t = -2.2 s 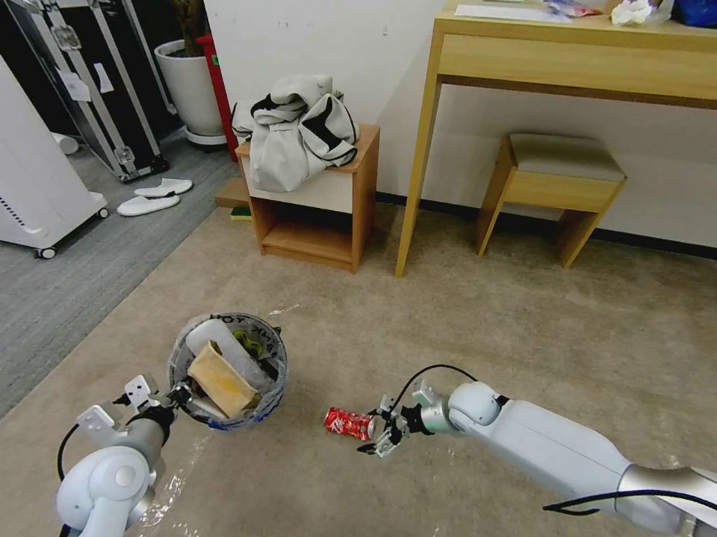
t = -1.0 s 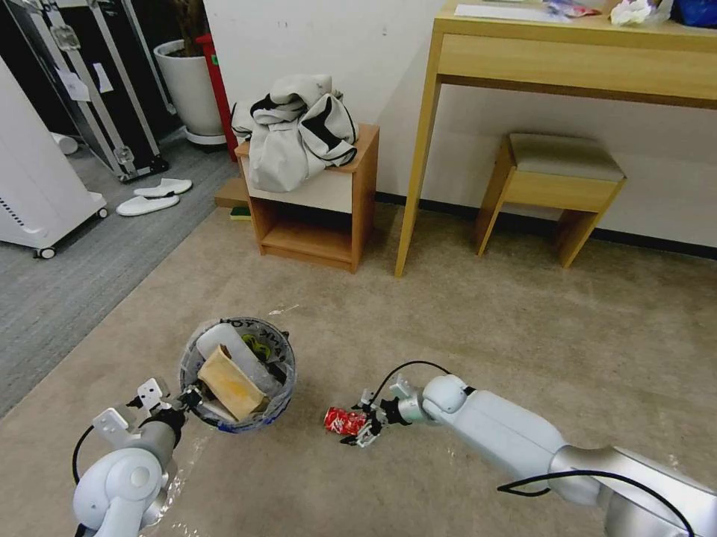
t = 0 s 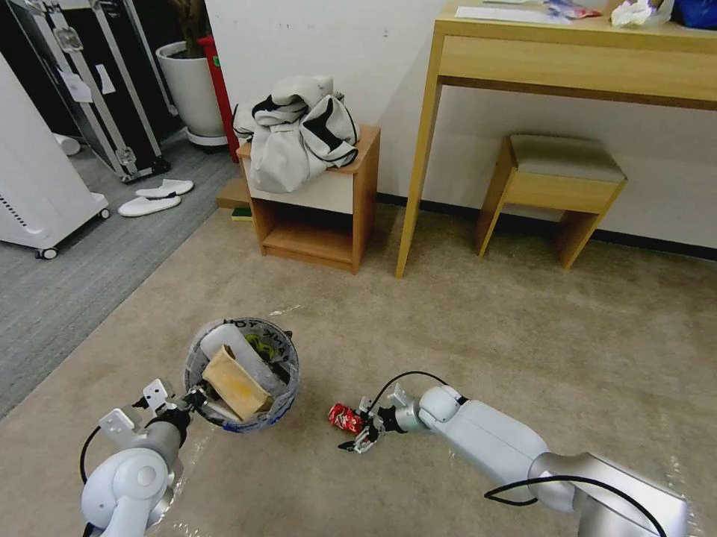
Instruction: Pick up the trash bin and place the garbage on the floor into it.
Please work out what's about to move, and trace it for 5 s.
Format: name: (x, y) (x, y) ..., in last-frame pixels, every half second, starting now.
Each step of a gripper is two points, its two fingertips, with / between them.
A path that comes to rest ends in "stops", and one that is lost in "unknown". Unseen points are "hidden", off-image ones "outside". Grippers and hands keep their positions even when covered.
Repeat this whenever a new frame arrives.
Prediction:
red soda can: (351, 421) (351, 415) (352, 414) (371, 393) (390, 338) (356, 304) (322, 271) (293, 265) (287, 293) (304, 319) (316, 356)
red trash bin with liner: (242, 375) (243, 375) (245, 375) (249, 376) (262, 379) (270, 381) (278, 383) (283, 382) (283, 377) (282, 373) (286, 372)
robot's left gripper: (205, 382)/(206, 382) (207, 381)/(207, 381) (208, 381)/(208, 381) (211, 381)/(211, 381) (222, 381)/(223, 381) (234, 382)/(234, 382) (246, 384)/(246, 384) (247, 383)/(247, 383) (245, 377)/(245, 376) (245, 375)/(245, 375) (251, 374)/(251, 373)
robot's right gripper: (356, 415)/(344, 447) (356, 418)/(348, 434) (357, 416)/(350, 431) (370, 396)/(363, 410) (390, 341)/(381, 354) (385, 275)/(372, 291) (330, 242)/(314, 262) (271, 266)/(254, 291) (280, 292)/(265, 317) (296, 296)/(281, 320) (308, 295)/(279, 344)

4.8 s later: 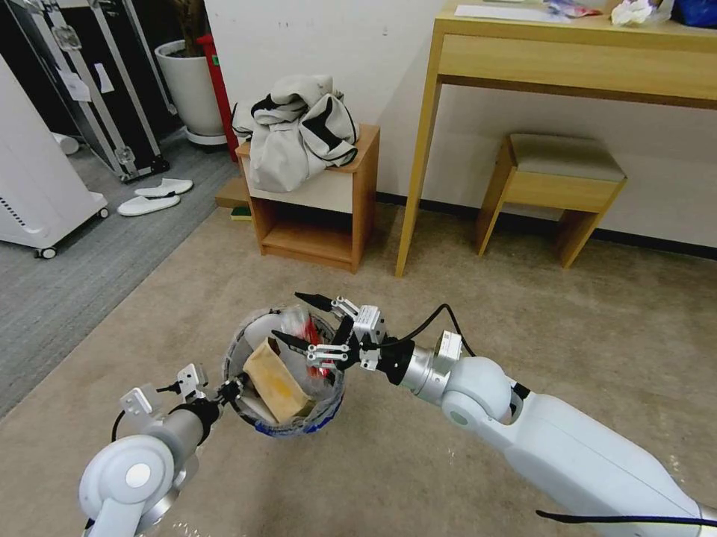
red soda can: (314, 346) (319, 371) (318, 373) (317, 379) (311, 383) (307, 387) (306, 391) (307, 393) (308, 393) stops
red trash bin with liner: (285, 373) (288, 370) (287, 373) (285, 377) (280, 382) (278, 386) (278, 389) (279, 390) stops
robot's left gripper: (248, 375)/(248, 375) (252, 374)/(252, 374) (250, 375)/(250, 375) (249, 378)/(249, 377) (240, 385)/(240, 385) (237, 388)/(237, 387) (241, 392)/(241, 392) (241, 391)/(241, 391) (243, 392)/(243, 392) (243, 391)/(244, 391) (236, 396)/(257, 383)
robot's right gripper: (303, 295)/(280, 334) (306, 303)/(277, 353) (306, 297)/(276, 349) (338, 269)/(309, 322) (375, 236)/(338, 282) (429, 257)/(384, 297) (450, 288)/(402, 331) (464, 298)/(412, 342) (494, 314)/(436, 354) (504, 324)/(443, 363) (507, 325)/(448, 363)

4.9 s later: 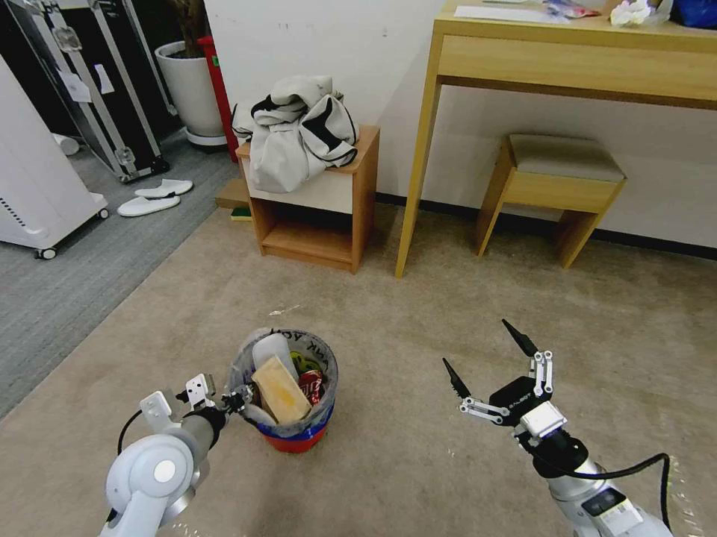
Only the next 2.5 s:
robot's left gripper: (237, 395)/(255, 384) (229, 397)/(266, 375) (202, 374)/(245, 358) (162, 345)/(222, 347) (175, 331)/(243, 346) (173, 324)/(243, 342)
robot's right gripper: (507, 324)/(447, 362) (505, 330)/(447, 367) (539, 324)/(475, 353) (570, 322)/(498, 343) (594, 332)/(516, 349) (599, 335)/(520, 351)

